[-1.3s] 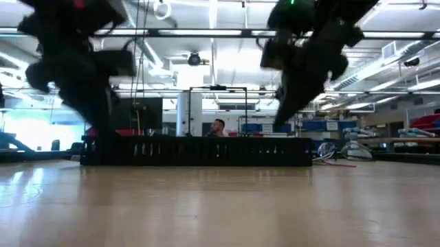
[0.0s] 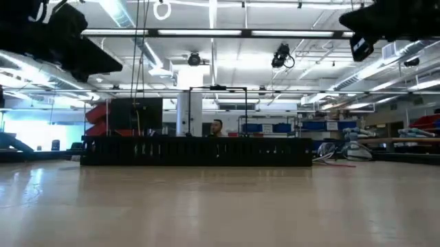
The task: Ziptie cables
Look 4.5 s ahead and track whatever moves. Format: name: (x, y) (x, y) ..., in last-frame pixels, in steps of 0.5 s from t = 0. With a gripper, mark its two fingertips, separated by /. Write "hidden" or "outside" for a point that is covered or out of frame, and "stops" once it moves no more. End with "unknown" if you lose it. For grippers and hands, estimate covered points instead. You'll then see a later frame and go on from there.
left gripper: (122, 67)/(84, 81) (120, 74)/(87, 88) (118, 81)/(90, 96) (116, 88)/(93, 103) (119, 86)/(93, 101) (121, 80)/(94, 96) stops
right gripper: (340, 19)/(357, 60) (342, 38)/(358, 74) (345, 57)/(359, 87) (347, 75)/(360, 100) stops

